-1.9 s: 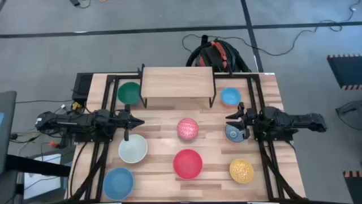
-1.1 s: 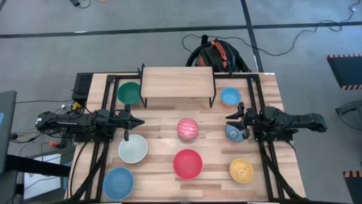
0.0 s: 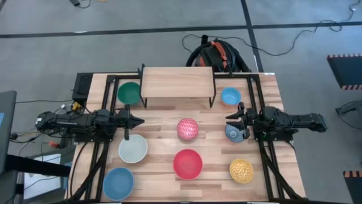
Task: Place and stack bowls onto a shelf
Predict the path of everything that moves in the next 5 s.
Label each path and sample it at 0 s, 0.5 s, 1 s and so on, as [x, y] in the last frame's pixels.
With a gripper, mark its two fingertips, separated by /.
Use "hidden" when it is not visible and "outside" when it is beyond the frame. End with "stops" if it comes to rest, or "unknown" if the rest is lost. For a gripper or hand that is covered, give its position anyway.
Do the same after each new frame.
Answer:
small light blue bowl: [231, 96] [231, 96] [231, 96] [231, 96] [231, 96] [231, 96] [231, 96] [231, 96] [230, 96] [228, 96] [232, 89]
robot's left gripper: [145, 122]/[145, 122] [144, 113]/[144, 113] [136, 96]/[136, 96] [129, 83]/[129, 83] [130, 78]/[133, 79] [136, 70]/[138, 72] [142, 69]/[144, 71] [147, 68]/[149, 69] [146, 66]/[147, 68] [146, 66]/[148, 67] [152, 63]/[154, 65]
robot's right gripper: [226, 123]/[225, 118] [226, 118]/[226, 113] [229, 109]/[230, 104] [241, 83]/[240, 83] [245, 68]/[246, 68] [231, 69]/[233, 70] [228, 82]/[231, 82] [238, 100]/[241, 100] [238, 98]/[243, 99] [238, 98]/[239, 97] [243, 87]/[244, 87]

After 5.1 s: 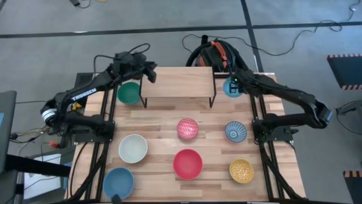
small light blue bowl: [233, 87] [230, 77] [221, 76] [212, 76] [204, 75] [201, 76] stops
robot's left gripper: [157, 63]/[158, 64] [185, 66]/[186, 67] [200, 64]/[203, 70] [196, 66]/[199, 73] [194, 68]/[195, 69] [193, 66]/[195, 69] [184, 61]/[187, 65] [176, 66]/[179, 69] [172, 71]/[175, 74] [172, 75]/[175, 78] [170, 88]/[173, 91]
robot's right gripper: [243, 86]/[244, 86] [240, 73]/[241, 73] [224, 65]/[225, 64] [213, 69]/[214, 68] [211, 68]/[212, 67] [208, 67]/[209, 66] [200, 70]/[201, 69] [204, 73]/[206, 73] [202, 74]/[208, 72] [213, 71]/[220, 67] [220, 99]/[226, 97]

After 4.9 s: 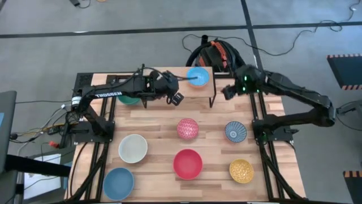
blue and white striped bowl: [236, 131] [236, 131] [236, 131] [236, 131] [236, 131] [236, 131] [236, 132] [226, 108] [212, 78] [204, 62] [202, 67]
robot's left gripper: [172, 84]/[175, 87] [168, 102]/[171, 106] [168, 122]/[170, 126] [155, 124]/[157, 128] [164, 136]/[165, 141] [159, 130]/[160, 134] [153, 127]/[155, 130] [155, 119]/[158, 123] [157, 116]/[159, 119] [157, 114]/[160, 117] [157, 112]/[160, 115]
robot's right gripper: [220, 92]/[227, 90] [219, 120]/[225, 118] [217, 136]/[224, 133] [203, 140]/[208, 135] [214, 141]/[218, 133] [226, 137]/[230, 130] [225, 139]/[229, 135] [227, 133]/[227, 133] [207, 89]/[207, 88] [196, 76]/[196, 75] [196, 80]/[197, 80]

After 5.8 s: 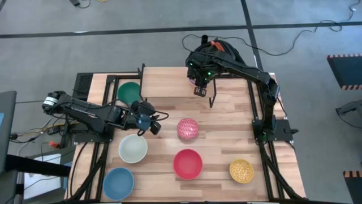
yellow patterned bowl: [242, 171] [242, 171] [242, 171] [242, 171] [242, 171] [242, 171] [241, 172] [241, 173] [241, 174] [232, 167] [214, 129]
robot's left gripper: [157, 112]/[160, 115] [157, 114]/[160, 117] [155, 119]/[158, 121] [157, 118]/[159, 121] [161, 118]/[163, 121] [161, 118]/[163, 121] [162, 118]/[164, 121] [162, 118]/[164, 122] [163, 117]/[164, 120] [162, 114]/[164, 117] [165, 105]/[167, 108]
robot's right gripper: [198, 86]/[199, 83] [198, 83]/[201, 77] [215, 88]/[219, 83] [226, 114]/[229, 110] [233, 136]/[237, 132] [245, 154]/[247, 149] [244, 158]/[247, 151] [245, 163]/[248, 156] [242, 167]/[244, 160] [234, 162]/[234, 161] [214, 124]/[215, 123]

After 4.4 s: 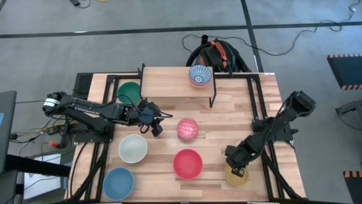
yellow patterned bowl: [236, 173] [217, 139] [204, 86] [203, 80] [202, 74] [201, 72] stops
robot's left gripper: [162, 115]/[164, 118] [165, 107]/[167, 110] [165, 98]/[167, 101] [165, 97]/[167, 99] [163, 93]/[166, 95] [160, 88]/[163, 90] [161, 81]/[163, 81] [164, 83]/[164, 83] [165, 87]/[165, 87] [166, 89]/[166, 89] [167, 92]/[167, 92]
robot's right gripper: [237, 165]/[238, 164] [218, 134]/[219, 133] [207, 81]/[208, 80] [207, 67]/[207, 67] [205, 67]/[207, 66] [204, 66]/[207, 63] [206, 57]/[210, 54] [204, 62]/[208, 59] [199, 66]/[202, 64] [194, 60]/[196, 58] [188, 69]/[190, 67]

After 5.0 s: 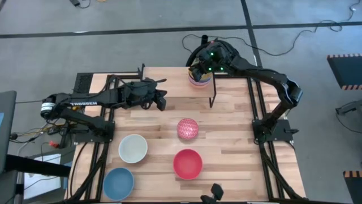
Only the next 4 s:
pink zigzag patterned bowl: [188, 129] [188, 129] [188, 129] [188, 129] [188, 129] [189, 131] [191, 128] [196, 103] [201, 78]
robot's left gripper: [167, 92]/[167, 92] [168, 98]/[168, 98] [168, 115]/[169, 116] [172, 120]/[175, 123] [171, 121]/[174, 123] [163, 120]/[166, 123] [163, 120]/[165, 123] [162, 116]/[165, 119] [166, 111]/[169, 114]
robot's right gripper: [188, 69]/[190, 67] [197, 62]/[198, 61] [211, 99]/[214, 97] [204, 123]/[210, 120] [192, 131]/[198, 128] [192, 135]/[197, 132] [194, 131]/[195, 130] [196, 111]/[197, 111] [200, 77]/[201, 77]

